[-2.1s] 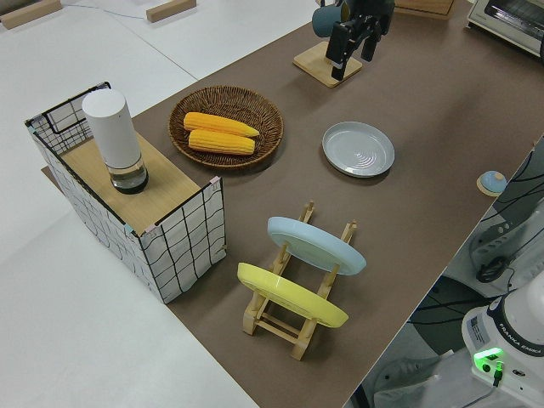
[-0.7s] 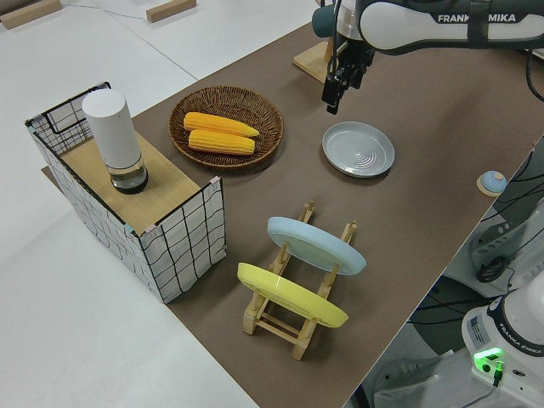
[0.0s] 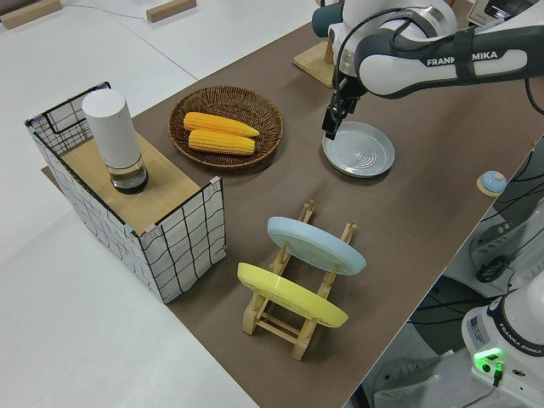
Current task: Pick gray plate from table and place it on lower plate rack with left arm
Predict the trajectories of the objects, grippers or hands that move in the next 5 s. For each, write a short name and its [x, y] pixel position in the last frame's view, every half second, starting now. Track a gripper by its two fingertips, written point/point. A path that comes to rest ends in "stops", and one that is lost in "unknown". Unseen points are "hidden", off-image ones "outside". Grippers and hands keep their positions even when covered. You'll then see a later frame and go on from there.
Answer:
gray plate: [358, 149] [358, 149] [358, 149] [358, 148] [357, 146] [357, 144] [356, 142] [356, 142] [355, 141] [355, 138] [354, 133]
black robot gripper: [329, 138]/[349, 112] [329, 154]/[348, 129] [329, 170]/[346, 145] [333, 170]/[341, 157] [335, 168]/[339, 160] [336, 166]/[339, 160] [337, 165]/[339, 160] [336, 164]/[339, 159] [336, 164]/[338, 158] [336, 159]/[339, 154] [337, 150]/[339, 144]

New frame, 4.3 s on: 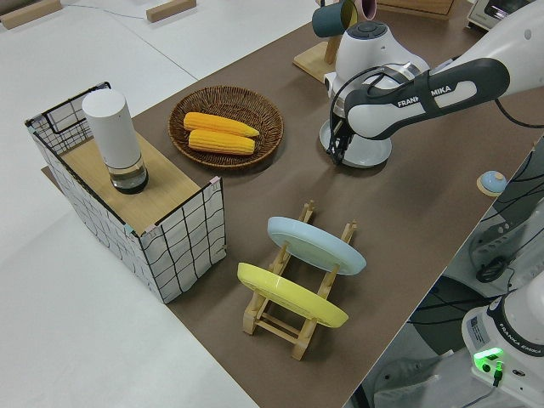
gray plate: [355, 141] [355, 135] [354, 130] [353, 127] [348, 134] [341, 148] [336, 157] [330, 165] [329, 181] [330, 193] [331, 197]
black robot gripper: [336, 163]/[338, 158] [336, 154]/[339, 149] [337, 145]/[340, 139] [336, 139]/[339, 133] [331, 140]/[334, 134] [324, 143]/[328, 138] [320, 147]/[324, 142] [316, 151]/[320, 145] [319, 166]/[322, 160] [323, 177]/[325, 172] [326, 181]/[328, 176]

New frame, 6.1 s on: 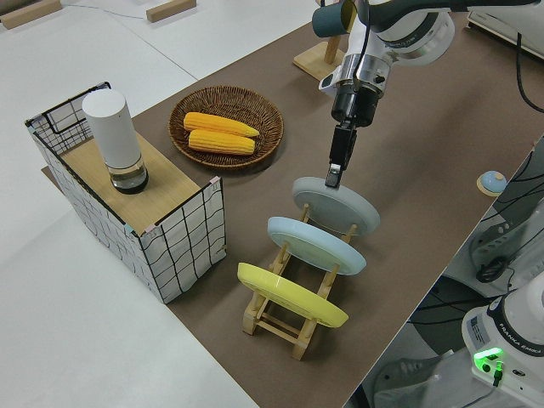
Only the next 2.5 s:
black robot gripper: [332, 187]/[334, 182] [332, 156]/[340, 152] [332, 124]/[345, 122] [335, 104]/[352, 95] [338, 84]/[359, 68] [341, 65]/[366, 43]

